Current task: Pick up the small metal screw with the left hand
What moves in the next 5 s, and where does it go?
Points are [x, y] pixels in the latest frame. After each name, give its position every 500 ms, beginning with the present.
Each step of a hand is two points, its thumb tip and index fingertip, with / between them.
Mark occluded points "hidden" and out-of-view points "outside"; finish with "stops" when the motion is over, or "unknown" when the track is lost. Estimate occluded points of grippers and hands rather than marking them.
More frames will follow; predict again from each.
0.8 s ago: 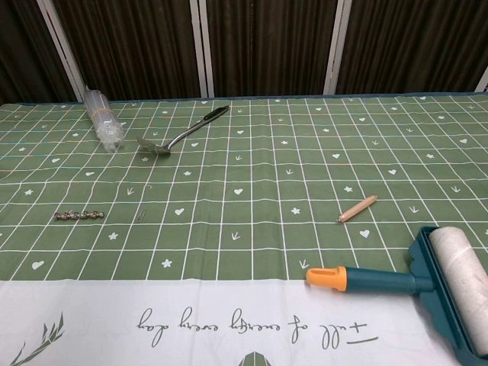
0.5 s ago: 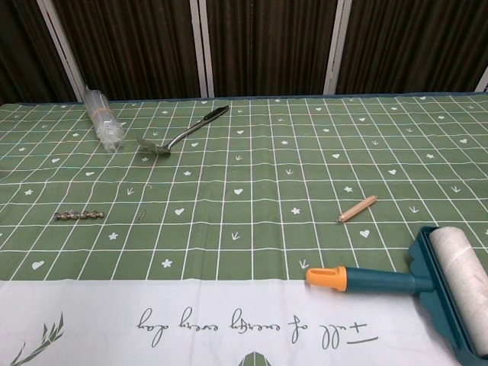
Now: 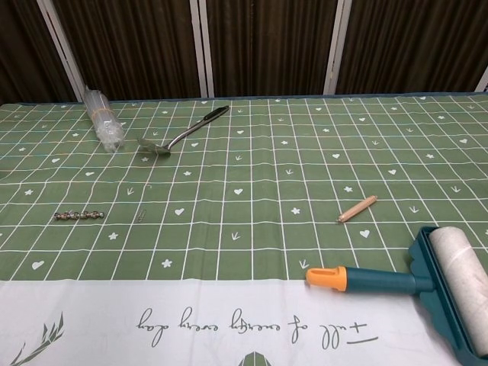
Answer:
metallic beaded rod: [79, 216] [79, 216] [79, 216] [79, 216] [79, 216] [79, 216] [82, 216] [106, 201] [129, 183] [133, 190] [133, 193]
left robot hand: outside [22, 177]/[30, 162] [76, 194]/[81, 185] [85, 206]/[91, 197] [92, 214]/[97, 208] [98, 219]/[101, 213] [103, 217]/[105, 212] [114, 196]/[116, 189] [127, 169]/[128, 162] [124, 174]/[126, 168] [125, 178]/[127, 171]

